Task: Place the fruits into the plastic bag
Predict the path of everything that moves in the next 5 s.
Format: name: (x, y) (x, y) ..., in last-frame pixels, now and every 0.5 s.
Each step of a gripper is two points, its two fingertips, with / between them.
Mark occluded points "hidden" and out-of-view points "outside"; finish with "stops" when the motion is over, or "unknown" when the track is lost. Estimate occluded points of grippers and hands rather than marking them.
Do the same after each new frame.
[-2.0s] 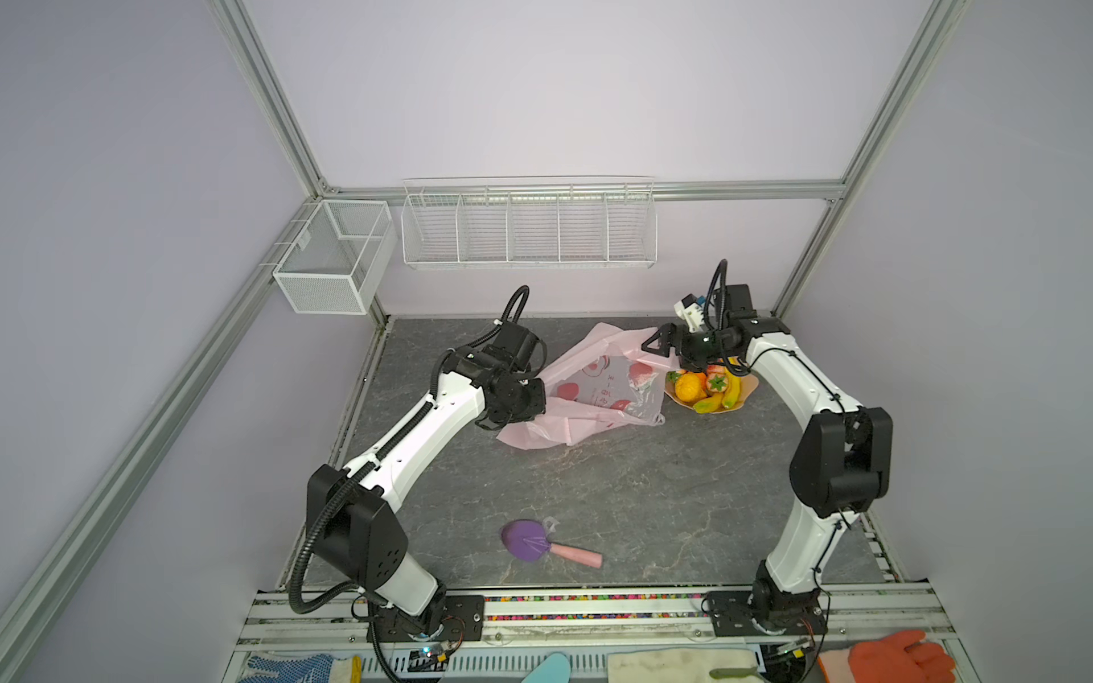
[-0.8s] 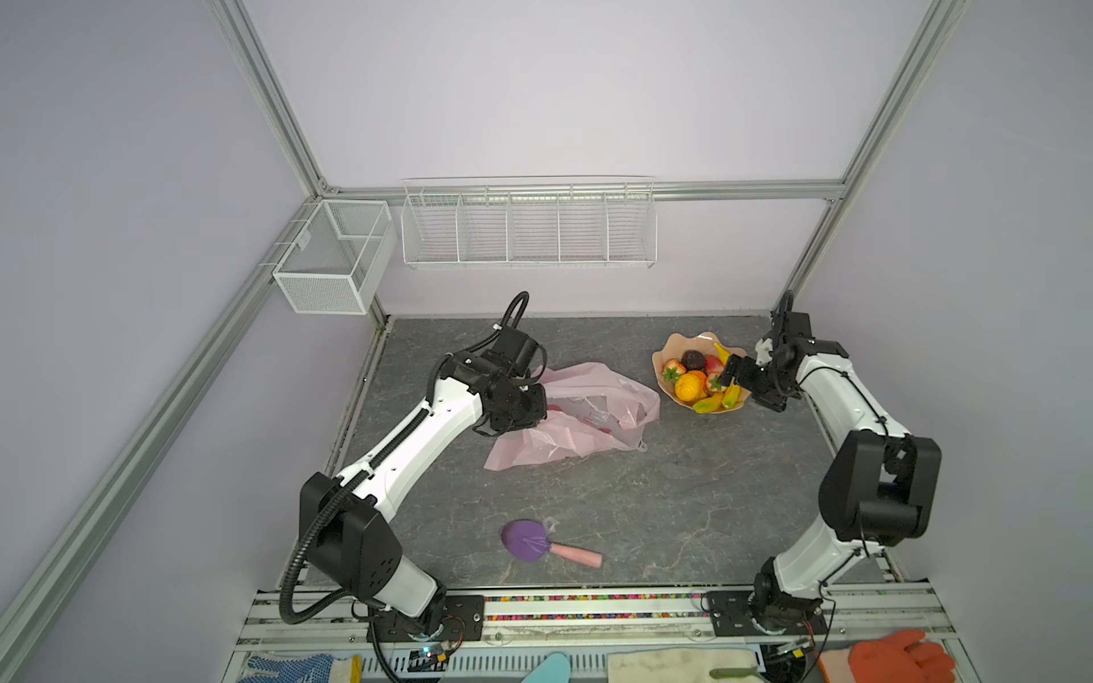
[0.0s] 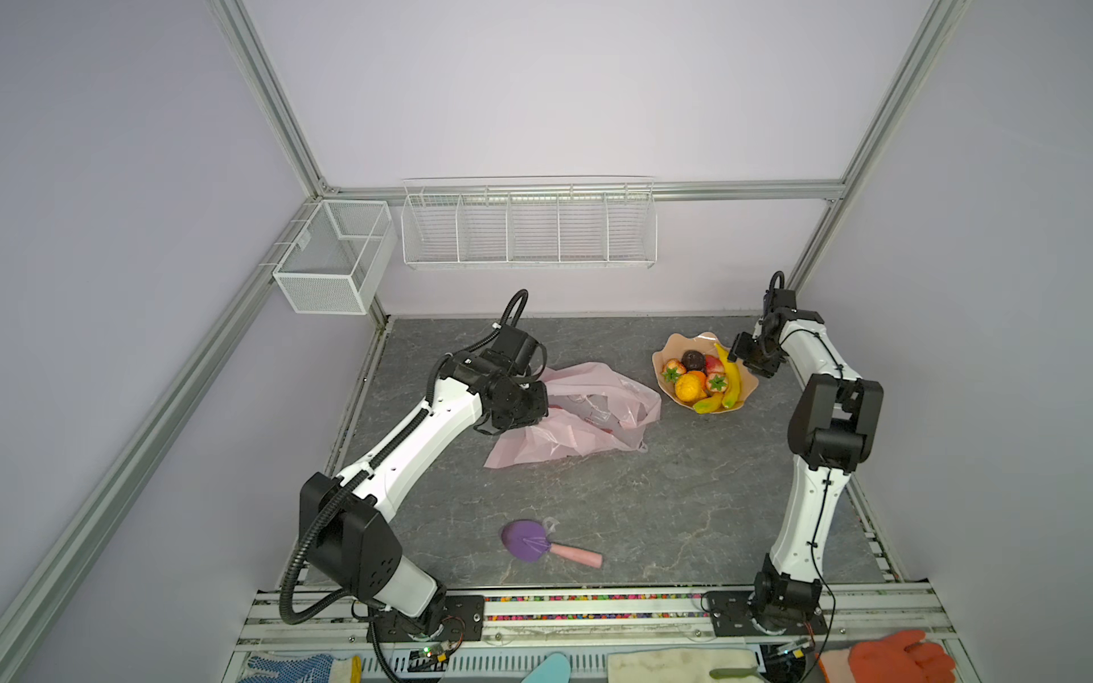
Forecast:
yellow banana: (731, 377) (722, 380) (714, 384) (714, 386) (714, 390) (717, 390) (720, 387) (710, 359) (640, 421) (614, 458) (608, 440)
green-tipped banana: (710, 403) (694, 398) (678, 394) (677, 394) (682, 396) (687, 399) (688, 400) (688, 400) hidden hidden hidden
red strawberry: (717, 382) (706, 380) (694, 378) (694, 380) (692, 379) (697, 382) (699, 382) (697, 384) hidden hidden hidden
red strawberry: (673, 371) (668, 364) (664, 357) (664, 357) (670, 349) (667, 356) (666, 359) (666, 359) (666, 359) (666, 359) hidden
yellow-orange fruit: (690, 388) (679, 381) (668, 375) (669, 375) (669, 370) (674, 378) (675, 381) (675, 381) (675, 381) hidden hidden
right gripper: (731, 353)/(743, 367) (725, 357)/(737, 370) (718, 361)/(730, 373) (712, 362)/(725, 373) (708, 373)/(724, 383) (708, 374)/(726, 382) (711, 371)/(724, 377) (703, 347)/(710, 355) (628, 408)/(636, 417) (599, 444)/(607, 451) (596, 430)/(606, 438)

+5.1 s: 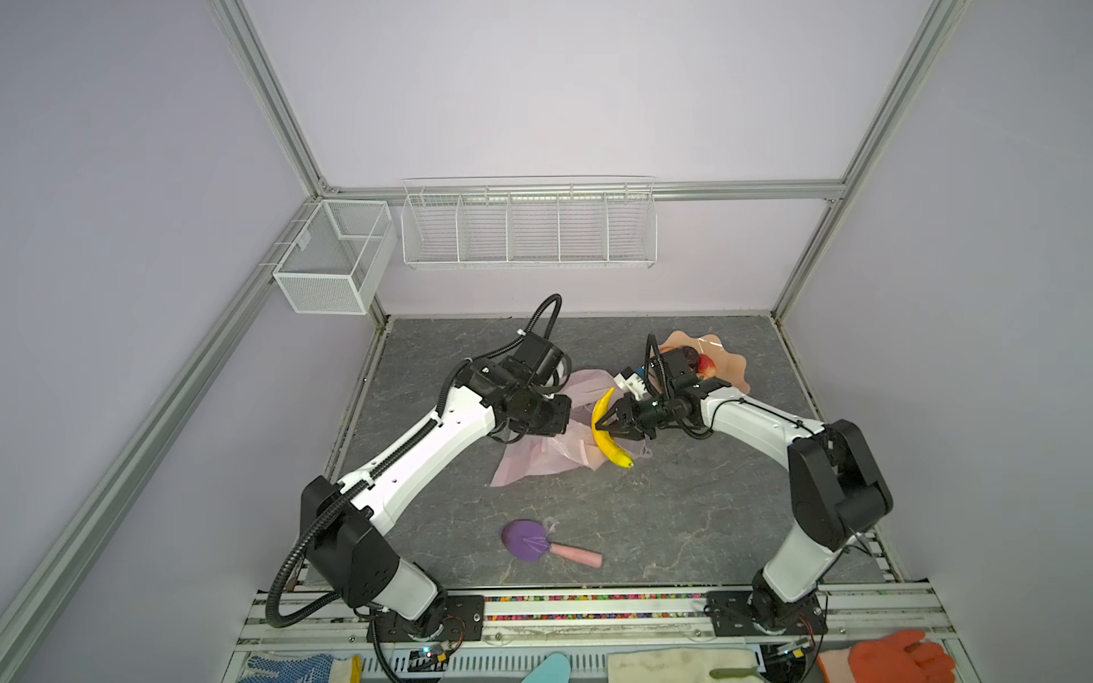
pink plastic bag: (569, 430) (569, 442) (556, 449) (546, 461) (551, 458) (550, 458) (548, 459) (543, 451) (563, 404) (571, 412) (572, 437)
yellow banana: (606, 432) hidden hidden (577, 464) (576, 463) (575, 463) (573, 460) (569, 445) (584, 396) (594, 404) (591, 427)
left gripper: (567, 418)/(565, 423) (584, 425)/(583, 430) (582, 422)/(581, 427) (557, 456)/(557, 461) (553, 458)/(553, 463) (553, 458)/(553, 463) (554, 455)/(554, 460) (531, 446)/(531, 451) (506, 424)/(506, 429) (523, 422)/(523, 428) (538, 438)/(538, 443)
right gripper: (596, 423)/(606, 432) (589, 421)/(600, 432) (580, 434)/(590, 448) (569, 420)/(579, 442) (576, 423)/(604, 440) (603, 458)/(621, 466) (601, 464)/(615, 469) (609, 436)/(615, 439) (635, 385)/(639, 389) (638, 387)/(642, 392) (629, 412)/(637, 416)

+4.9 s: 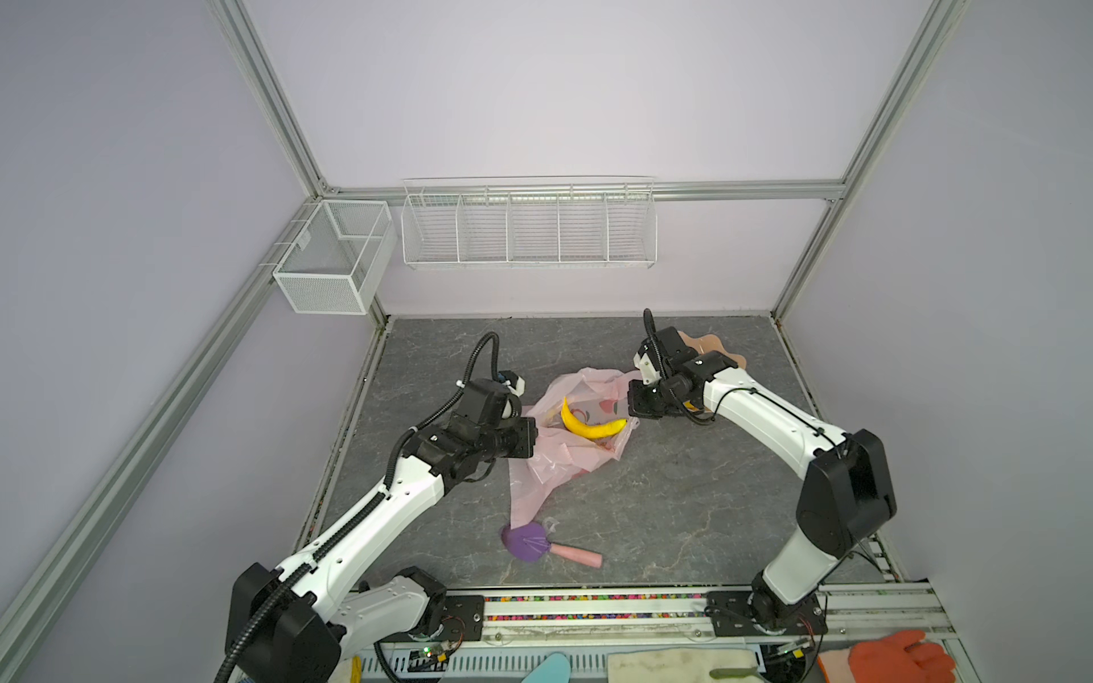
right gripper: (630, 412)/(635, 415) (625, 412)/(640, 418) (649, 398)/(668, 403) (678, 381)/(697, 384) (688, 376)/(709, 381) (693, 377)/(712, 382) (692, 371)/(712, 377) (693, 372)/(712, 379) (695, 372)/(714, 379) (697, 370)/(717, 378) (698, 381)/(716, 387)

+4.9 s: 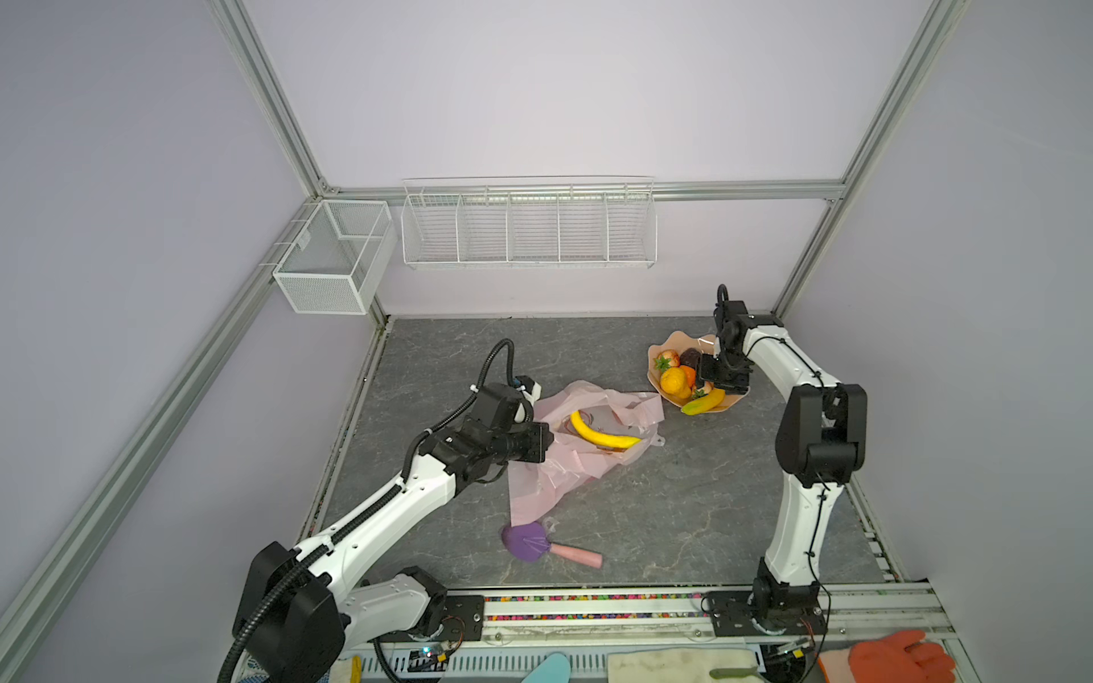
red strawberry: (702, 388) (701, 389) (701, 389) (704, 387) (703, 382) (686, 388) (642, 425) (602, 453) (584, 441) (571, 437) (568, 437)
right gripper: (699, 381)/(717, 388) (694, 380)/(713, 385) (690, 382)/(710, 388) (690, 386)/(712, 390) (692, 370)/(711, 376) (673, 374)/(692, 387) (630, 411)/(650, 426) (592, 441)/(613, 458) (578, 431)/(596, 448) (574, 421)/(592, 444) (611, 408)/(629, 426)

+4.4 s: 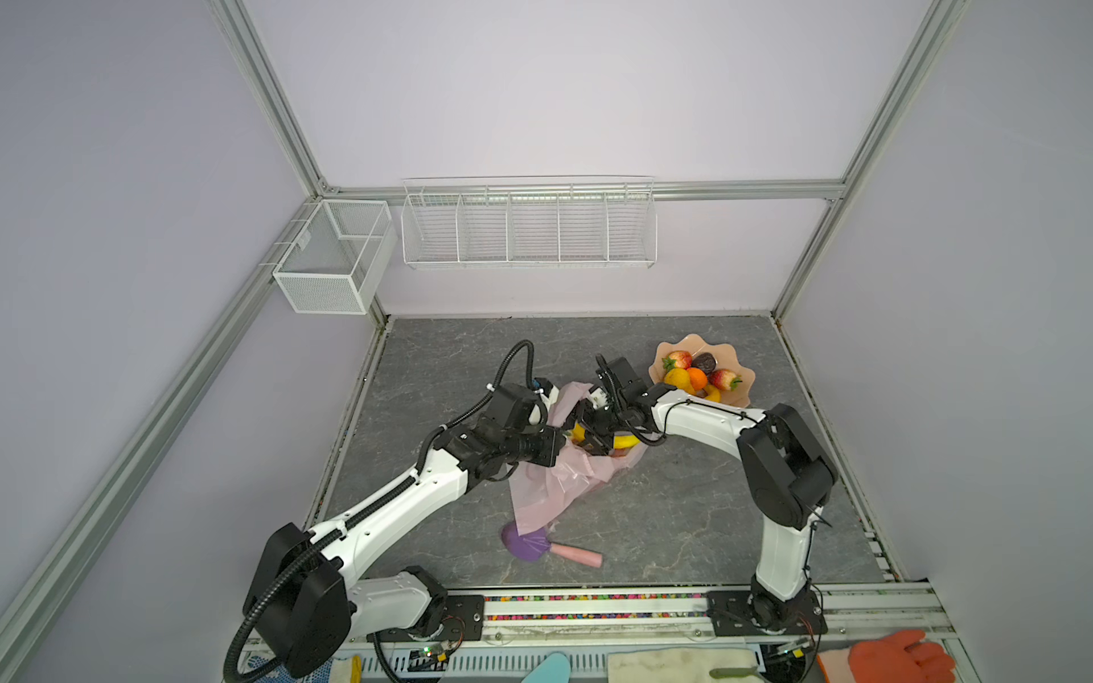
yellow-orange fruit: (678, 381) (678, 381) (678, 381) (678, 381) (679, 382) (679, 384) (682, 387) (688, 371) (659, 396) (614, 424) (583, 434)
right gripper: (567, 423)/(584, 447) (603, 411)/(622, 429) (640, 398)/(659, 411) (676, 386)/(697, 393) (671, 381)/(693, 387) (666, 376)/(689, 381) (668, 378)/(692, 382) (676, 361)/(698, 367) (649, 384)/(672, 394) (604, 410)/(629, 424) (574, 418)/(599, 435)

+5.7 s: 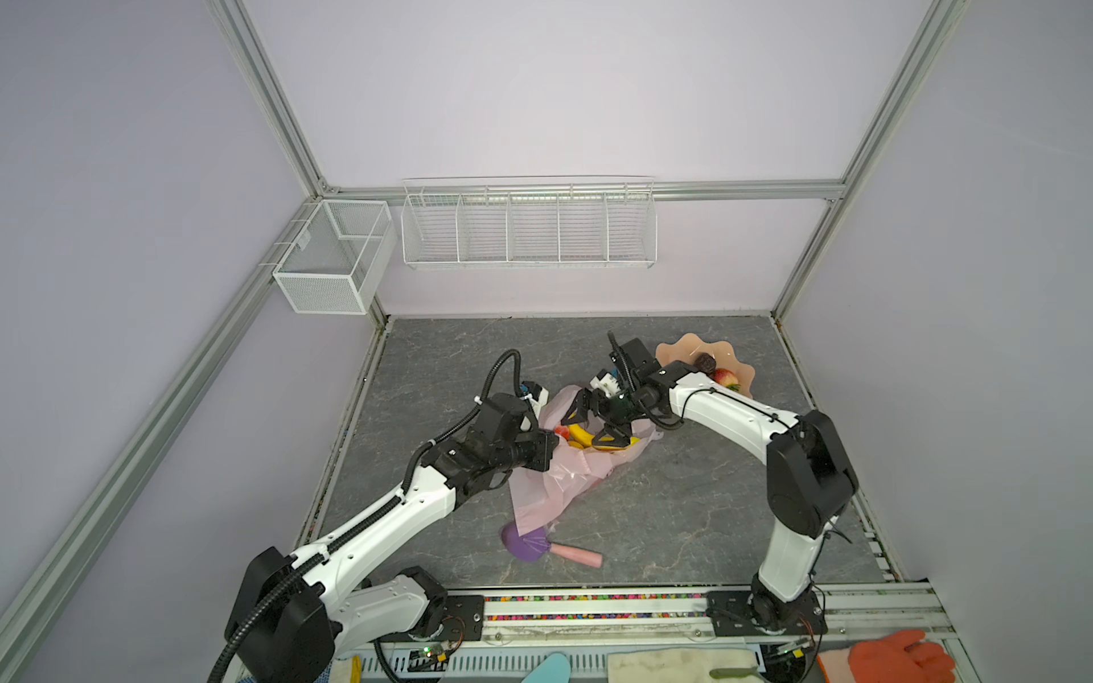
green-tipped banana: hidden (704, 401) (704, 401) (705, 402) (706, 397) (708, 381) (694, 383) (645, 415) (626, 437) (620, 433) (614, 426)
right gripper: (562, 422)/(594, 444) (644, 380)/(676, 402) (678, 381)/(702, 398) (699, 387)/(717, 397) (700, 388)/(716, 395) (707, 377)/(718, 385) (692, 381)/(703, 388) (643, 414)/(653, 418) (623, 432)/(632, 441) (620, 421)/(637, 430) (619, 408)/(644, 417)

